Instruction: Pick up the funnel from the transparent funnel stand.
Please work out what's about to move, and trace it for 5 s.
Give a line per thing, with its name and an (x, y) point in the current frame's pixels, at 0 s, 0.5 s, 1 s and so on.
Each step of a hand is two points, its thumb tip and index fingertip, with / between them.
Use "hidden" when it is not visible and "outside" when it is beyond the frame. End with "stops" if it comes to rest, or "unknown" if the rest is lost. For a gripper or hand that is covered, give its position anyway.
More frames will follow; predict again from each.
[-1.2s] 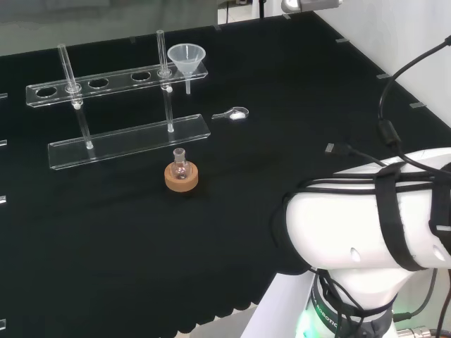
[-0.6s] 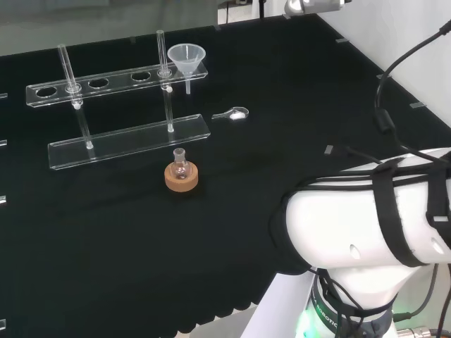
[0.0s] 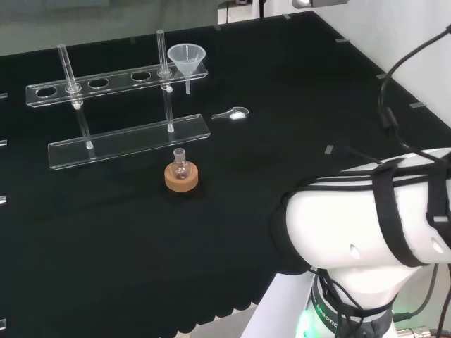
robot hand: outside outside outside (193, 11)/(202, 0) (183, 29)/(190, 4) (172, 46)/(178, 12) (169, 54)/(175, 18) (166, 65)/(174, 27) (168, 72)/(174, 34) (176, 73)/(177, 37) (181, 75)/(180, 40)

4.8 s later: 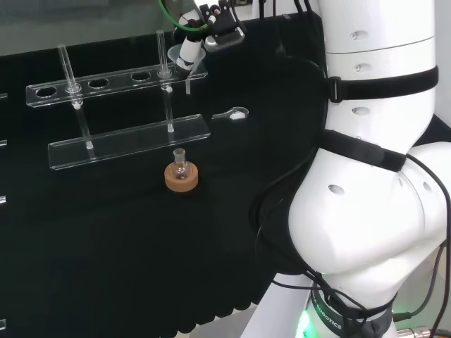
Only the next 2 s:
translucent plastic funnel: (187, 61) (187, 61) (188, 63) (189, 56) (186, 39)
robot hand: (181, 75)/(180, 39) (180, 75)/(181, 41) (182, 75)/(183, 42) (178, 68)/(184, 38) (175, 52)/(182, 22)

